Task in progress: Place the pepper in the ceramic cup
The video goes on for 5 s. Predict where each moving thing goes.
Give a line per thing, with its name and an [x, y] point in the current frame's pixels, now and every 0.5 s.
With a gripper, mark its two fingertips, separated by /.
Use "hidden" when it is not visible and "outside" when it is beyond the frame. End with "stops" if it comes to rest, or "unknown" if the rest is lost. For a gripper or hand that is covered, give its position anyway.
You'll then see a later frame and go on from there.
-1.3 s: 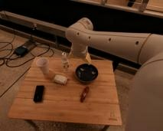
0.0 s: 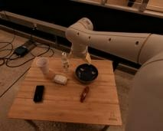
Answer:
robot's right gripper: [72, 60]/[90, 65] [72, 60]/[90, 65] [72, 60]/[90, 65] [72, 60]/[90, 65] [72, 60]/[90, 65] [72, 60]/[90, 65] [76, 73]/[93, 78] [74, 84]/[91, 89] [76, 85]/[91, 91] [78, 87]/[93, 92] [78, 89]/[93, 94]

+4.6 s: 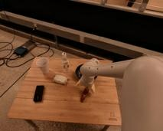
red pepper: [85, 94] [85, 94] [84, 95] [82, 89] [73, 79] [61, 71] [50, 64] [44, 59] [38, 58] [40, 57] [43, 58]
robot's right gripper: [78, 87]/[93, 93] [78, 89]/[93, 94] [82, 91]/[88, 93] [84, 87]/[85, 87] [76, 76]/[77, 76] [63, 67]/[64, 67] [51, 61]/[52, 61] [46, 55]/[47, 55] [40, 54]/[42, 54] [37, 54]/[47, 54] [36, 54]/[52, 54]

